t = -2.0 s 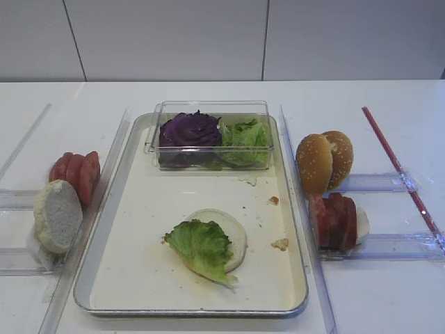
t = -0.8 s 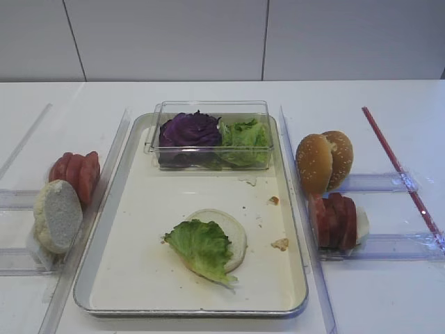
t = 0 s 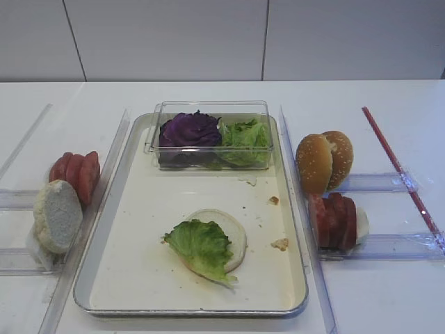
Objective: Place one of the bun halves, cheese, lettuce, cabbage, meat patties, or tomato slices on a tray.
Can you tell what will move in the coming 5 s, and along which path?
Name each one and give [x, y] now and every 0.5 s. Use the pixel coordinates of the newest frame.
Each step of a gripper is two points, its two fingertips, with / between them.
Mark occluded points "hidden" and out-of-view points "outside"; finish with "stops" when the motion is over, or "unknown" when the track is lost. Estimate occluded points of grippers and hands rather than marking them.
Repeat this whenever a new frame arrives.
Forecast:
robot's left gripper: outside outside outside [28, 107]/[61, 110] [68, 125]/[98, 128] [80, 147]/[107, 151] [84, 149]/[110, 152] [87, 165]/[113, 168] [87, 175]/[112, 178] [87, 174]/[104, 176] [88, 175]/[96, 176]

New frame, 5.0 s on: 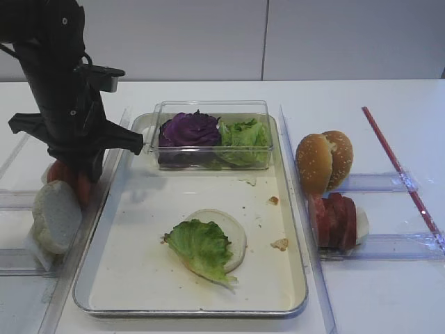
red tomato slice: [84, 181] [81, 168] [62, 116] [116, 140] [161, 156] [180, 163] [196, 189] [208, 192] [211, 219] [210, 225] [210, 228]
robot's left gripper: [88, 175]/[96, 176] [80, 157]/[89, 158] [59, 111]/[68, 112] [106, 140]/[114, 138] [151, 153]/[157, 148] [181, 166]/[185, 159] [200, 197]/[204, 190] [206, 195]/[209, 189] [209, 220]/[213, 214] [208, 227]/[212, 221] [208, 229]/[212, 223]

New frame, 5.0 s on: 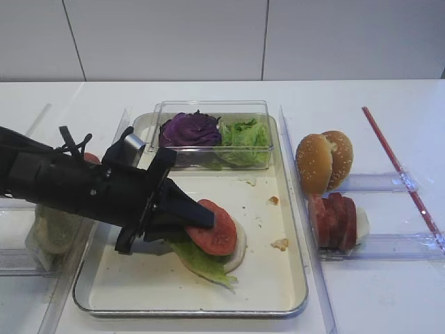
robot's left gripper: [208, 229]/[212, 223] [206, 233]/[216, 218] [206, 228]/[220, 207] [189, 234]/[208, 218] [164, 210]/[186, 200] [131, 180]/[155, 177] [79, 137]/[106, 141] [0, 109]/[31, 111] outside outside outside

